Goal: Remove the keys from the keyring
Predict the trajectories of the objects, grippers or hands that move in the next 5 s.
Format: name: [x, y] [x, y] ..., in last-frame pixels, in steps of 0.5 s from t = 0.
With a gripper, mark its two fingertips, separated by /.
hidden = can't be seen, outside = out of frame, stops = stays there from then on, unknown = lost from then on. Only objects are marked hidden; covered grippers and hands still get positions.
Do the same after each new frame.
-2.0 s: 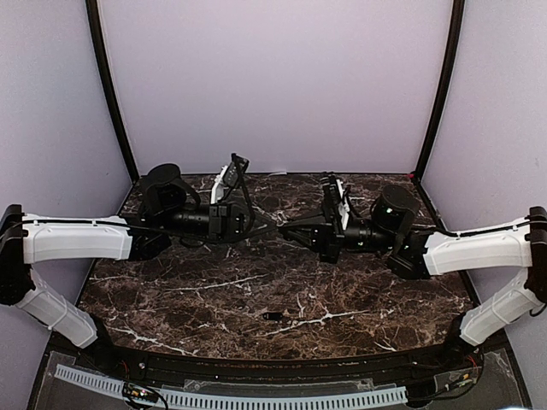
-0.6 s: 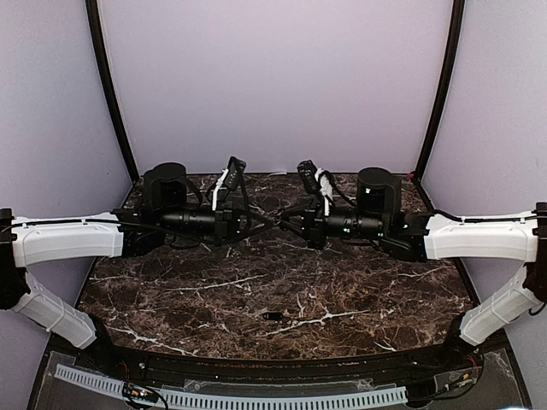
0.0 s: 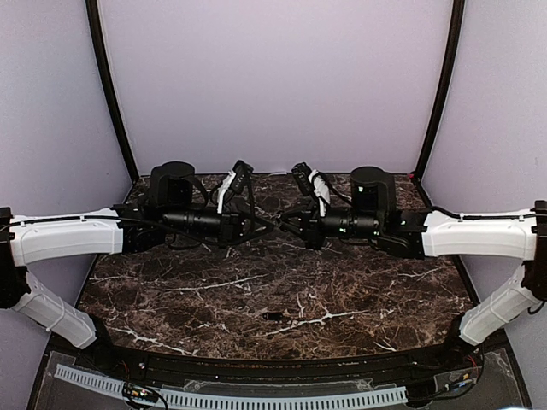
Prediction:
metal keyring: [277, 224] [276, 225] [273, 226] [272, 230] hidden hidden hidden hidden [280, 238] stops
silver key: [278, 221] [277, 222] [274, 224] [273, 228] hidden hidden hidden hidden hidden hidden [279, 238]
black key tag: [285, 225] [285, 225] [282, 225] hidden hidden hidden hidden hidden [285, 251] [286, 256] [285, 257]
robot's left gripper: [272, 228]/[273, 228] [271, 227]/[271, 228] [270, 231]/[270, 231] [269, 234]/[270, 234] [269, 240]/[270, 240] [269, 243]/[270, 243] [271, 246]/[271, 247] [274, 249]/[274, 249] [276, 236]/[276, 236] [273, 239]/[273, 240] [271, 245]/[271, 245]
robot's right gripper: [276, 218]/[276, 217] [274, 218]/[275, 217] [274, 222]/[274, 221] [274, 224]/[275, 224] [277, 232]/[278, 232] [278, 239]/[278, 238] [280, 243]/[280, 242] [282, 247]/[283, 244] [282, 266]/[300, 232] [308, 247]/[314, 218] [301, 265]/[290, 245]

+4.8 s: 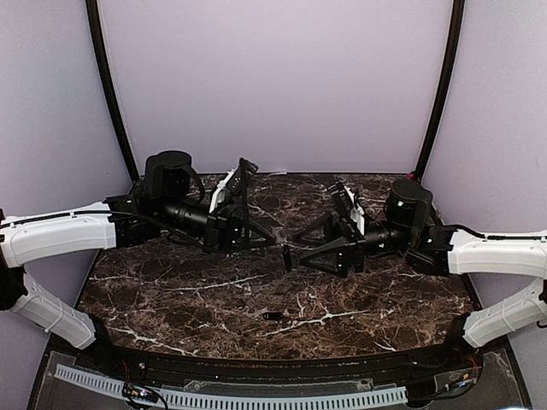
metal keyring: [279, 241] [276, 242] [277, 243] [278, 241] [277, 239] [276, 237] [276, 235] [276, 235] [276, 235] [275, 234] [274, 229]
black key tag: [287, 260] [280, 254] [280, 257] [279, 255] [279, 249] [280, 251] [280, 248] [278, 247] [278, 245] [282, 243] [284, 235]
robot's left gripper: [274, 240]/[273, 241] [271, 245]/[271, 246] [272, 246]/[272, 246] [273, 245]/[273, 245] [271, 237]/[270, 238] [271, 236]/[271, 237] [271, 235]/[271, 236] [272, 235]/[271, 235] [272, 235]/[271, 236] [272, 234]/[271, 234] [271, 228]/[271, 229]
robot's right gripper: [301, 260]/[295, 239] [299, 258]/[286, 239] [288, 256]/[278, 245] [281, 253]/[281, 253] [285, 253]/[285, 253] [305, 251]/[293, 233] [281, 256]/[273, 230] [267, 252]/[266, 243] [268, 249]/[268, 249] [276, 241]/[276, 241] [277, 233]/[277, 232]

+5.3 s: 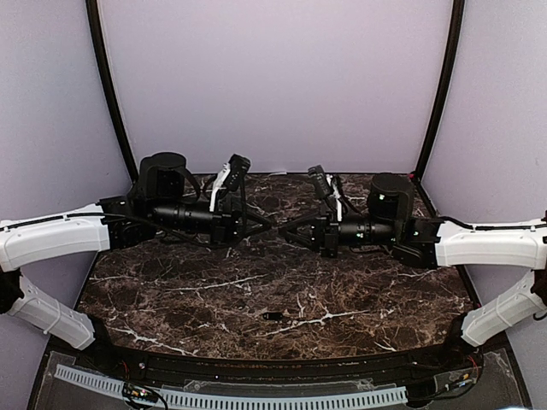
metal keyring: [274, 226] [262, 216] [258, 222] [257, 234] [258, 244] stops
silver key: [279, 227] [264, 220] [260, 227] [259, 234] [259, 239] [260, 241] [261, 242] [261, 245] stops
black key tag: [285, 232] [266, 226] [261, 236] [259, 244] [259, 253] [266, 262] [268, 261] [260, 264] stops
robot's left gripper: [269, 224]/[269, 225] [258, 218]/[258, 218] [253, 219]/[253, 219] [252, 237]/[252, 238] stops
robot's right gripper: [280, 230]/[281, 228] [292, 217]/[301, 200] [290, 222]/[303, 217] [283, 238]/[274, 230] [265, 249]/[259, 244] [263, 249]/[260, 248] [265, 254]/[260, 251] [263, 256]/[263, 256] [264, 256]/[261, 254] [263, 252]/[259, 250] [261, 248]/[261, 248]

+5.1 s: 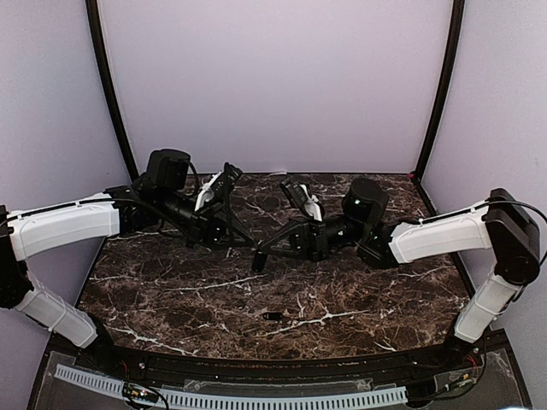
metal keyring: [257, 244] [257, 236] [261, 230] [264, 227] [265, 226] [266, 226] stops
silver key: [259, 246] [257, 242] [261, 238] [264, 237] [265, 237] [266, 235] stops
black key tag: [259, 261] [261, 250] [264, 243] [266, 240] [267, 238] [269, 237] stops
robot's left gripper: [253, 241]/[252, 242] [251, 234]/[251, 235] [255, 231]/[255, 232] [256, 228]/[256, 228] [257, 228]/[257, 229] [257, 229]/[257, 230] [260, 230]/[260, 230] [261, 231]/[261, 232] stops
robot's right gripper: [262, 249]/[262, 249] [266, 234]/[266, 234] [270, 226]/[270, 226] [272, 222]/[272, 222] [273, 223]/[273, 223] [274, 222]/[274, 222] [276, 221]/[276, 221] stops

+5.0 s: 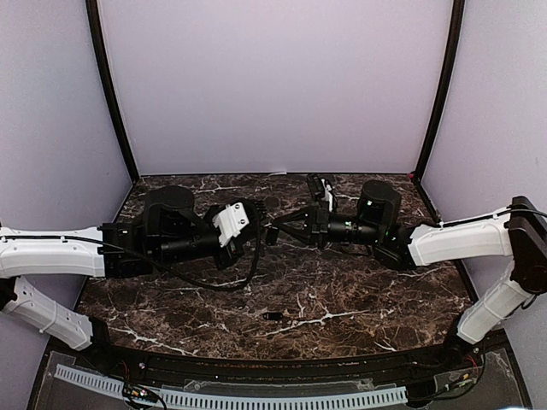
metal keyring: [269, 225] [268, 219] hidden [268, 181] [270, 185] [272, 188] stops
silver key: [269, 235] hidden hidden [263, 196] [266, 197] [268, 201] [268, 203] [266, 207] [269, 205] [272, 202] [276, 201]
black key tag: [272, 236] [267, 230] [263, 227] [271, 198] [273, 191] [271, 196] [269, 198] [270, 199] [268, 201] [271, 204] [278, 202]
robot's left gripper: [263, 233]/[264, 234] [259, 228]/[260, 229] [256, 228]/[259, 233] [279, 249]/[285, 276] [240, 201]/[251, 217] [260, 181]/[269, 184] [263, 187]/[270, 188] [267, 191]/[271, 192] [271, 190]/[271, 190] stops
robot's right gripper: [277, 219]/[277, 219] [270, 214]/[270, 214] [265, 213]/[265, 213] [270, 186]/[270, 186] [276, 186]/[276, 186] [278, 188]/[278, 188] [275, 190]/[275, 190] [274, 191]/[274, 191] [273, 191]/[273, 191] [283, 199]/[291, 198] [280, 219]/[286, 213]

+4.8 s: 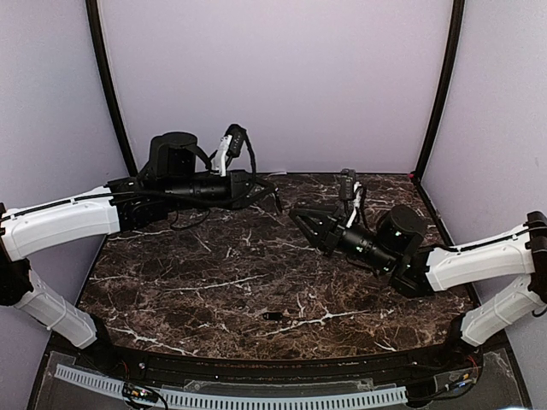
metal keyring: [276, 189] [276, 189] [276, 189] [276, 189] [276, 190] [276, 191] [274, 193] [272, 195] [271, 200] [269, 207] [268, 212]
silver key: [277, 201] [274, 201] [273, 200] [275, 201] [276, 200] [276, 200] [275, 200] [273, 202] [273, 204] [271, 207] [269, 209]
robot's left gripper: [272, 188]/[272, 188] [272, 187]/[272, 187] [272, 187]/[272, 187] [272, 188]/[272, 188] [272, 189]/[273, 189] [273, 189]/[273, 189] [271, 191]/[272, 191] [268, 193]/[268, 193] [266, 200]/[267, 200] [266, 210]/[266, 210] [264, 227]/[264, 227]
robot's right gripper: [291, 212]/[296, 208] [269, 218]/[275, 214] [270, 216]/[278, 210] [272, 210]/[281, 203] [267, 205]/[275, 200] [270, 204]/[270, 203] [271, 204]/[271, 204] [271, 204]/[271, 204] [272, 208]/[272, 208] [274, 212]/[274, 212] [281, 213]/[281, 213]

